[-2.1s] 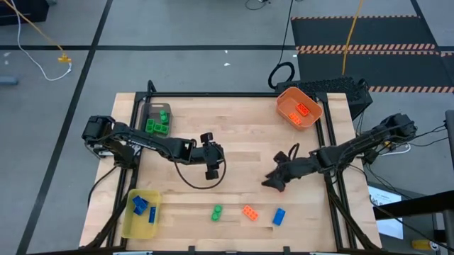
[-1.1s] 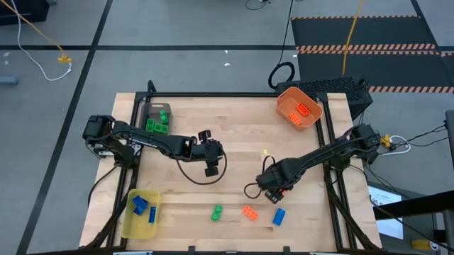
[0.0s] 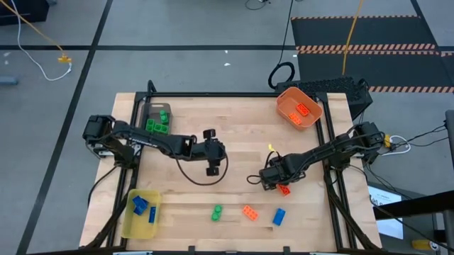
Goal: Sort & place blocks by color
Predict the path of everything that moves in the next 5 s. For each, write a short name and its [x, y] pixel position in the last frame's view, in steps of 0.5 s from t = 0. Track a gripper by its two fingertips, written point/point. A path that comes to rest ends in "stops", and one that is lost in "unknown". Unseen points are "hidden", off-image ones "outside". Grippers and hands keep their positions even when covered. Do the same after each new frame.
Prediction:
orange block: [282, 187] [284, 187] [284, 178] hidden hidden hidden hidden [289, 105] stops
robot's left gripper: [225, 147]/[225, 157] [224, 145]/[225, 154] [220, 143]/[222, 152] [219, 143]/[220, 152] [218, 143]/[219, 152] [217, 144]/[218, 153] [215, 145]/[216, 154] [214, 145]/[216, 154] [214, 144]/[216, 152] [213, 146]/[215, 155] [210, 150]/[212, 159]
robot's right gripper: [274, 184]/[286, 180] [282, 188]/[292, 181] [280, 176]/[284, 173] [275, 134]/[278, 131] [288, 107]/[291, 104] [290, 105]/[297, 100] [280, 116]/[292, 107] [265, 153]/[272, 142] [256, 189]/[260, 174] [250, 209]/[254, 193] [248, 220]/[254, 205]

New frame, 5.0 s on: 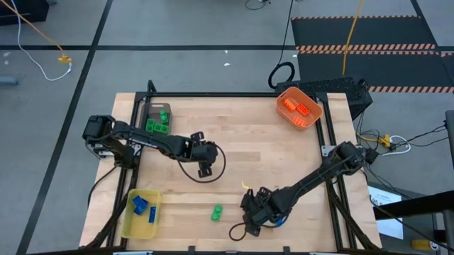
robot's left gripper: [210, 150]/[212, 159] [211, 150]/[212, 158] [211, 149]/[212, 158] [210, 149]/[212, 158] [212, 149]/[213, 158] [213, 149]/[215, 158] [213, 149]/[215, 158] [214, 149]/[215, 158] [217, 153]/[218, 162] [224, 174]/[224, 184] [222, 196]/[220, 206]
robot's right gripper: [248, 220]/[254, 205] [254, 207]/[258, 195] [257, 178]/[258, 173] [272, 130]/[275, 125] [296, 116]/[300, 112] [297, 116]/[303, 111] [293, 119]/[305, 110] [279, 145]/[288, 136] [272, 185]/[274, 171] [278, 214]/[270, 199] [288, 219]/[278, 206]

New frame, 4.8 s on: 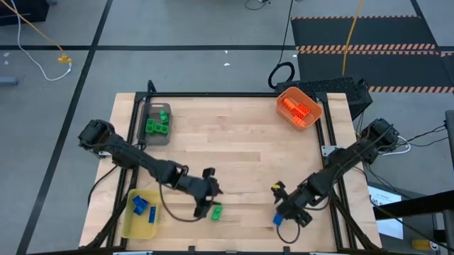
blue block: [279, 217] [279, 217] [275, 217] [264, 208] [241, 188] [232, 183] [230, 183] [216, 183] [199, 182] [182, 182] hidden
robot's left gripper: [223, 193]/[221, 203] [224, 191]/[223, 202] [224, 190]/[223, 201] [225, 189]/[225, 200] [229, 181]/[226, 189] [229, 178]/[224, 186] [235, 177]/[231, 185] [230, 179]/[229, 183] [213, 171]/[213, 176] [184, 178]/[185, 183] [155, 207]/[155, 212]
robot's right gripper: [286, 218]/[275, 205] [286, 220]/[274, 208] [279, 214]/[275, 210] [268, 205]/[265, 200] [247, 189]/[246, 184] [237, 184]/[236, 178] [236, 183]/[234, 178] [235, 183]/[233, 175] [232, 172]/[232, 160] [239, 172]/[239, 162] [239, 172]/[240, 161]

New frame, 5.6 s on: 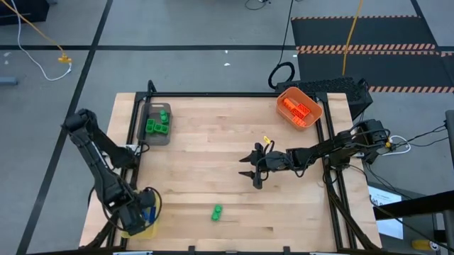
robot's left gripper: [138, 211]/[140, 219] [153, 202]/[154, 213] [199, 194]/[202, 203] [211, 204]/[214, 210] [217, 207]/[219, 214] [218, 209]/[214, 217] [220, 210]/[212, 218] [222, 211]/[213, 218] [220, 199]/[215, 205] [209, 171]/[207, 177] [181, 129]/[184, 135]

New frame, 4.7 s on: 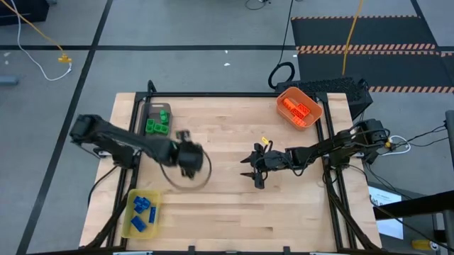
robot's left gripper: [196, 149]/[197, 155] [174, 121]/[177, 126] [162, 116]/[166, 121] [158, 117]/[162, 122] [152, 119]/[156, 123] [152, 125]/[157, 130] [151, 122]/[159, 132] [183, 120]/[189, 131] [215, 145]/[215, 155] [220, 147]/[220, 156] [215, 148]/[216, 155]
robot's right gripper: [240, 173]/[240, 162] [240, 175]/[241, 165] [240, 175]/[240, 164] [239, 175]/[239, 164] [239, 175]/[239, 164] [239, 175]/[239, 164] [239, 174]/[239, 164] [238, 171]/[239, 160] [239, 171]/[240, 161] [241, 157]/[243, 147] [270, 132]/[277, 125]

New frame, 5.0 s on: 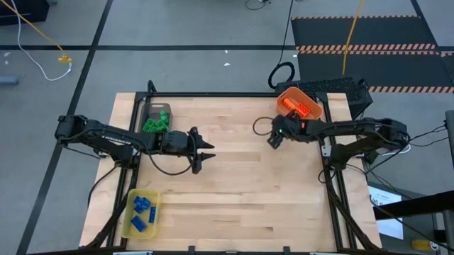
robot's left gripper: [215, 148]/[216, 155] [214, 155]/[214, 163] [212, 154]/[213, 161] [187, 135]/[192, 140] [175, 126]/[181, 130] [167, 126]/[173, 130] [189, 122]/[193, 128] [218, 149]/[218, 157] [219, 142]/[220, 150] [198, 144]/[198, 144] [186, 152]/[186, 152]
robot's right gripper: [270, 132]/[277, 125] [277, 122]/[285, 116] [278, 122]/[286, 116] [265, 120]/[271, 113] [261, 126]/[266, 119] [260, 126]/[266, 119] [260, 128]/[266, 120] [252, 150]/[253, 140] [247, 151]/[248, 140] [267, 145]/[267, 144] [276, 150]/[276, 150]

